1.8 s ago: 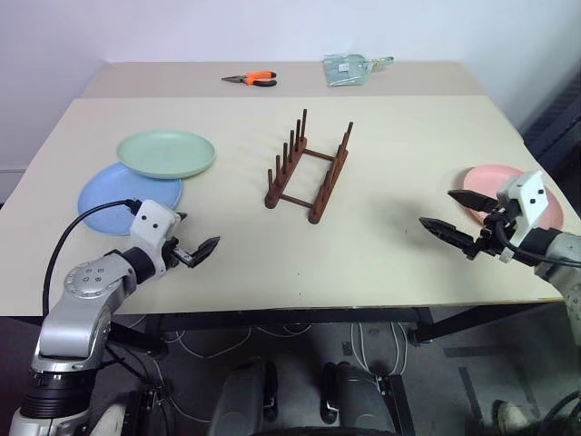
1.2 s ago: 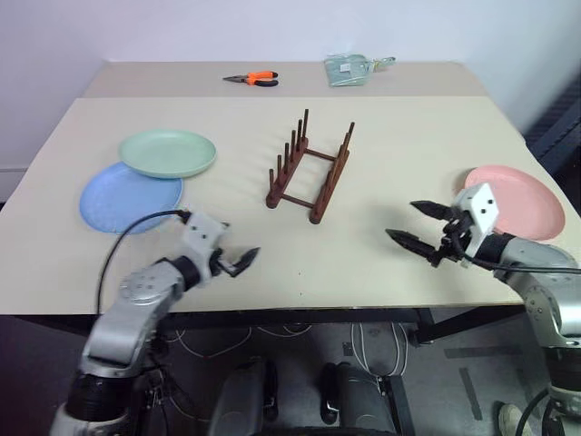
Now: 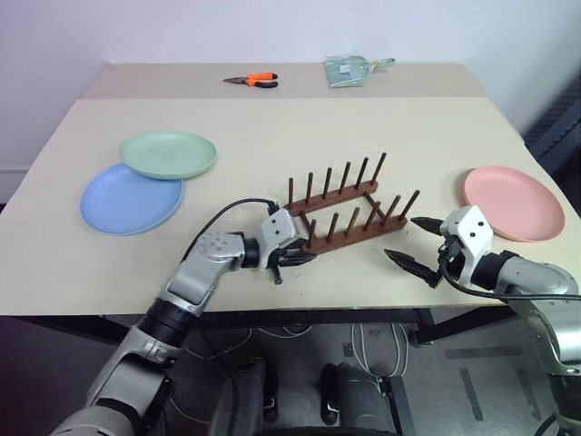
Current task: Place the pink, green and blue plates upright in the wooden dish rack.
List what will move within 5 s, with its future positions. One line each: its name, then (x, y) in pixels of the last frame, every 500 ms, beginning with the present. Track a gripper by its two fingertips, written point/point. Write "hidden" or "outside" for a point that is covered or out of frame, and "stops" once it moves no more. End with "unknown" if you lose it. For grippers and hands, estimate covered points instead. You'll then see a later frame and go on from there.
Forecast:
wooden dish rack: (347, 208) (331, 197) (345, 192) (340, 182) (341, 176) (343, 171) (340, 169) (347, 170) stops
pink plate: (513, 202) (502, 198) (511, 203) (506, 200) (507, 200) (507, 199) (501, 120) (430, 94) (408, 111) (402, 131) (404, 136)
left gripper: (317, 256)/(307, 241) (269, 256)/(253, 231) (302, 233)/(290, 223) (289, 229)/(277, 219) (298, 231)/(286, 220) (304, 212)/(293, 202) (291, 224)/(278, 211) (293, 238)/(281, 223) (296, 241)/(284, 226) (233, 157)/(196, 154) (170, 146)/(148, 152)
right gripper: (384, 250)/(410, 219) (398, 258)/(410, 243) (373, 231)/(381, 224) (409, 222)/(421, 218) (445, 221)/(460, 215) (469, 220)/(477, 213) (474, 143)/(478, 139) (431, 92)/(435, 92) (416, 87)/(420, 88) (440, 56)/(484, 35) (340, 159)/(369, 111)

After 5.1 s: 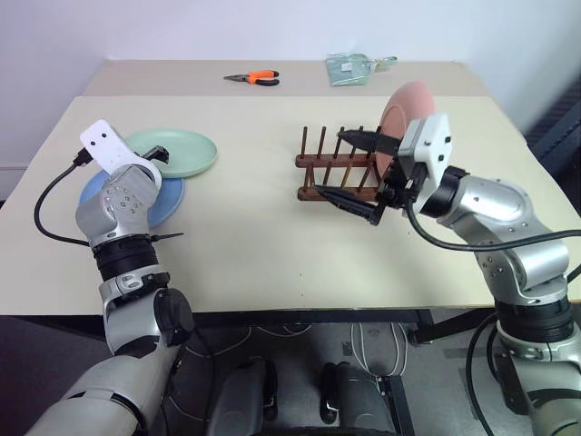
wooden dish rack: (349, 170) (347, 169) (346, 169) (344, 169) (338, 168) (338, 168) (336, 168) (345, 170) (341, 168) stops
pink plate: (405, 136) (401, 136) (401, 135) (398, 134) (391, 133) (392, 133) (390, 132) (402, 136) (396, 134) (388, 133) (391, 133)
green plate: (169, 153) (230, 120) (291, 114) (304, 107) (359, 82) (354, 118) (349, 132) (360, 133) (354, 133) (347, 132) (349, 132)
blue plate: (132, 194) (128, 195) (127, 194) (125, 196) (118, 200) (119, 199) (118, 196) (146, 179) (246, 108) (278, 90) (284, 58)
left gripper: (158, 148)/(142, 156) (200, 121)/(193, 128) (247, 111)/(240, 117) (207, 100)/(176, 116) (248, 196)/(225, 186) (247, 187)/(213, 178) (114, 155)/(83, 169) (121, 193)/(110, 195) (196, 127)/(191, 131) (126, 57)/(102, 90) (185, 161)/(150, 168)
right gripper: (313, 186)/(337, 134) (301, 191)/(324, 141) (291, 183)/(303, 142) (310, 147)/(315, 141) (350, 95)/(357, 92) (346, 108)/(368, 87) (335, 111)/(366, 61) (293, 174)/(315, 117) (267, 177)/(277, 128) (271, 157)/(271, 140) (273, 53)/(282, 51)

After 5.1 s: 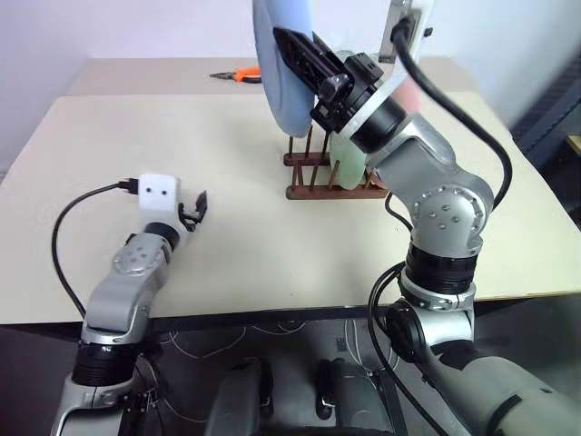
blue plate: (285, 50) (294, 113) (253, 159) (246, 169) (258, 168) (235, 114) (251, 112) (276, 71) (301, 76) (310, 109) (311, 132)
left gripper: (205, 191)/(169, 189) (234, 213)/(203, 202) (222, 185)/(189, 193) (223, 173)/(204, 182) (223, 179)/(217, 182) (187, 120)/(183, 125) (202, 114)/(198, 120) (222, 166)/(197, 162) (240, 198)/(204, 189) (247, 205)/(212, 192) (251, 209)/(216, 194)
right gripper: (273, 28)/(285, 28) (296, 74)/(302, 75) (291, 97)/(299, 93) (273, 166)/(276, 159) (276, 182)/(278, 173) (266, 203)/(269, 165) (254, 175)/(251, 165) (272, 82)/(276, 78) (294, 52)/(301, 52) (303, 86)/(310, 85) (318, 100)/(340, 74)

